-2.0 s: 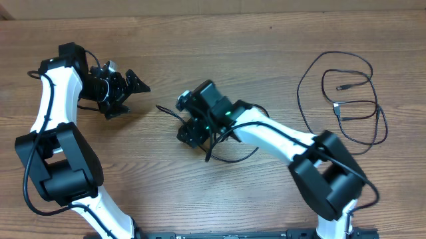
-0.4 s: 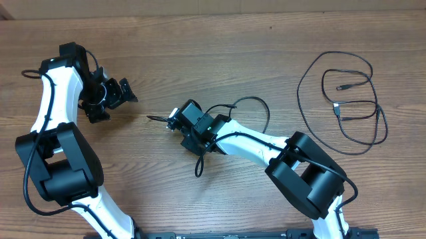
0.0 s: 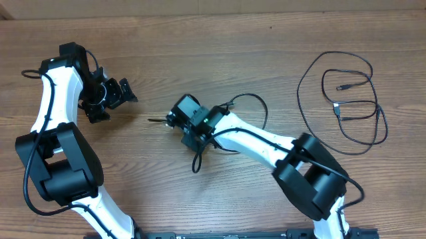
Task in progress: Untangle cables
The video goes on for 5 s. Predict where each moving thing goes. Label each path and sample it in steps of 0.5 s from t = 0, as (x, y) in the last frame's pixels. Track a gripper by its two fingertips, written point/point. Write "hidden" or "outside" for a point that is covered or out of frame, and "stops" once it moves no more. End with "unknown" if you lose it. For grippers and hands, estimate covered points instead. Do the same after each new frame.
short black cable: (222, 120) (221, 76) (289, 74) (319, 82) (318, 98) stops
robot's left gripper: (112, 117)/(137, 100) (112, 117)/(137, 100) (112, 117)/(137, 100) (112, 117)/(137, 100) (112, 117)/(137, 100) (112, 117)/(137, 100) (112, 117)/(137, 100) (112, 117)/(137, 100) (93, 97)/(123, 81) (82, 93)/(115, 77) (75, 96)/(109, 79)
robot's right gripper: (195, 135)/(195, 135) (212, 74)/(212, 74) (307, 56)/(307, 56) (345, 63)/(350, 63) (325, 63)/(362, 65) (319, 66)/(355, 69) stops

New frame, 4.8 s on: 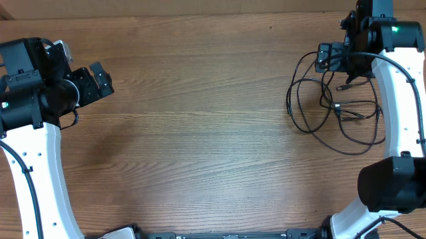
robot's left gripper: (76, 96)/(110, 79) (84, 99)/(116, 85) (111, 109)/(142, 104) (125, 146)/(154, 141) (124, 147)/(155, 144) (120, 139)/(154, 140) stops
robot's right gripper: (318, 66)/(354, 69) (318, 66)/(354, 69) (318, 66)/(354, 70) (318, 66)/(354, 70) (318, 66)/(354, 70) (318, 66)/(354, 70) (318, 66)/(354, 70) (318, 66)/(354, 70) (316, 63)/(354, 64) (343, 65)/(394, 65) (329, 124)/(375, 121)

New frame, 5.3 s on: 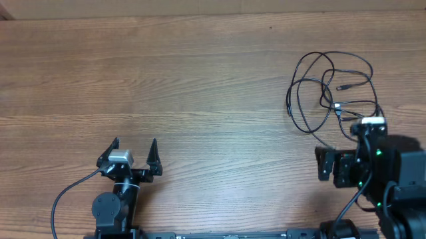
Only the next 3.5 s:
robot's right gripper: (319, 150)/(360, 148) (312, 157)/(350, 154) (308, 137)/(346, 133) (313, 131)/(356, 121) (295, 139)/(329, 131) stops

